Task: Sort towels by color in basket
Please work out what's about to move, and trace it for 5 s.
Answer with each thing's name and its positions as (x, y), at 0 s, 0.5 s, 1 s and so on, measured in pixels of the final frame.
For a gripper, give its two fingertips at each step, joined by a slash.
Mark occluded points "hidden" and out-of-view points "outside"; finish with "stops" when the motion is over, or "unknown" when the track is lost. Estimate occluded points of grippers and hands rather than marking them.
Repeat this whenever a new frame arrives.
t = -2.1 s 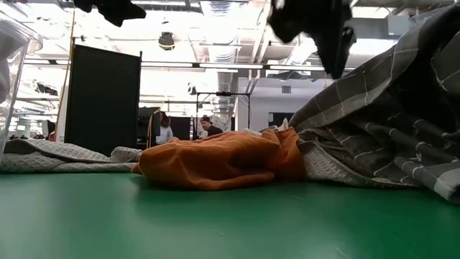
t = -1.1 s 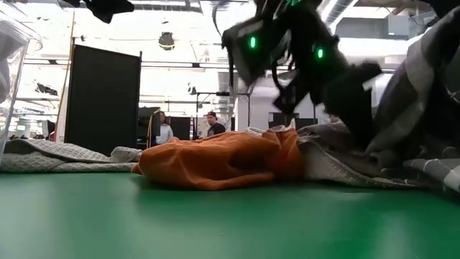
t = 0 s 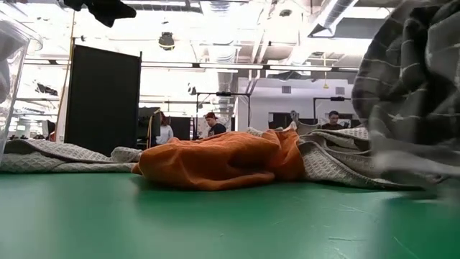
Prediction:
dark gray checked towel: (417, 92) (418, 99) (416, 97) (415, 97) (415, 97) (415, 97) (418, 89) (423, 77) (434, 58) (445, 40) (451, 28)
robot's right gripper: outside outside outside outside (320, 51)/(321, 60) (350, 95)/(343, 103) (395, 121)/(387, 124) (397, 65)/(396, 65) outside outside outside

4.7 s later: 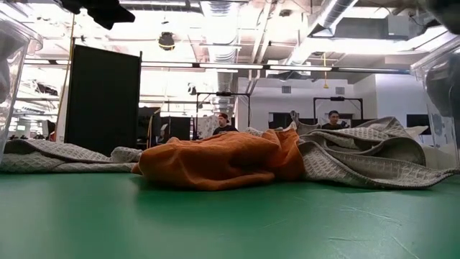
dark gray checked towel: (449, 32) (452, 26) (449, 25) (451, 25) (451, 24) (450, 23) stops
robot's left gripper: (133, 16)/(119, 4) (133, 16)/(119, 4) (133, 16)/(119, 5) (132, 18)/(119, 6) (133, 16)/(119, 5) (133, 17)/(119, 5) (133, 16)/(119, 5) (135, 14)/(122, 2) (137, 9)/outside (139, 7)/outside (140, 14)/(128, 2)
robot's right gripper: outside outside outside outside outside outside outside outside (324, 49)/(332, 59) (309, 134)/(311, 132) (330, 169)/(329, 168)

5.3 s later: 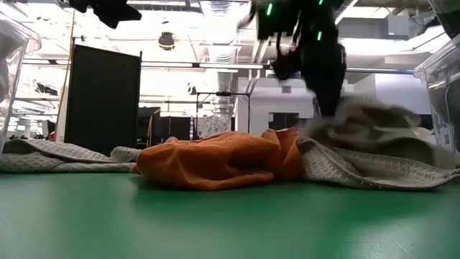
light gray waffle towel: (365, 129) (327, 32) (252, 13) (223, 14) (223, 8) (208, 10) (162, 21) (85, 24) (9, 22) (14, 32) hidden
robot's left gripper: (140, 15)/(128, 2) (140, 14)/(128, 3) outside outside outside outside outside outside outside outside outside
robot's right gripper: (328, 130)/(328, 130) outside outside outside outside outside outside outside (276, 31)/(286, 31) (291, 26)/(300, 27) (294, 9)/(305, 14)

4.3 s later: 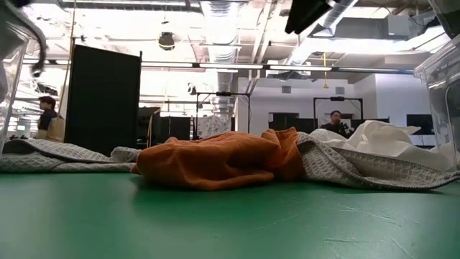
clear plastic bin: (9, 83) (9, 83) (9, 83) (8, 82) (6, 78) (7, 84) (10, 92) (10, 94) (8, 90) stops
robot's left gripper: outside outside outside outside outside outside outside outside outside outside (108, 11)/(93, 8)
robot's right gripper: (284, 34)/(293, 34) (295, 13)/(306, 17) (291, 1)/(302, 9) outside/(304, 3) outside/(304, 1) outside/(304, 2) outside outside outside outside/(301, 3) (279, 27)/(287, 38)

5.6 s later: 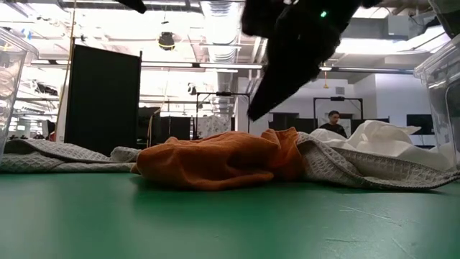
dark gray checked towel: (449, 20) (449, 20) (449, 20) hidden hidden hidden hidden (450, 83) (446, 73) stops
orange towel: (221, 160) (214, 163) (285, 87) (380, 38) (444, 20) hidden hidden hidden (436, 32) (431, 35) hidden
robot's left gripper: (146, 11)/outside outside outside outside (115, 5)/outside (113, 7)/outside (105, 17)/(89, 2) stops
robot's right gripper: (246, 116)/(248, 118) (223, 184)/(225, 178) (264, 94)/(264, 94) outside outside outside outside outside outside outside outside

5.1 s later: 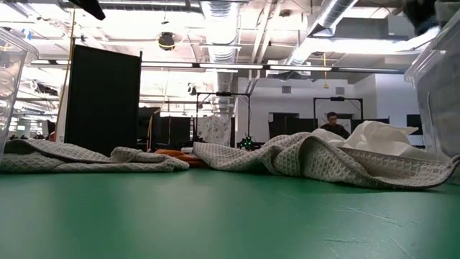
light gray waffle towel: (327, 161) (327, 161) (327, 161) (327, 161) (327, 161) (327, 161) (327, 161) (327, 162) (317, 158) (272, 129) (200, 86)
robot's left gripper: (103, 16)/(87, 1) (101, 15)/outside (100, 16)/outside (100, 16)/outside (100, 17)/(83, 0) (110, 23)/(93, 11) (130, 29)/(112, 22) (127, 21)/(107, 12) (115, 20)/(95, 10) (119, 10)/outside outside
robot's right gripper: outside outside outside outside outside (352, 19)/(361, 26) (271, 62)/(280, 68) (271, 159)/(279, 159) (270, 181)/(273, 180) (231, 58)/(231, 59) outside

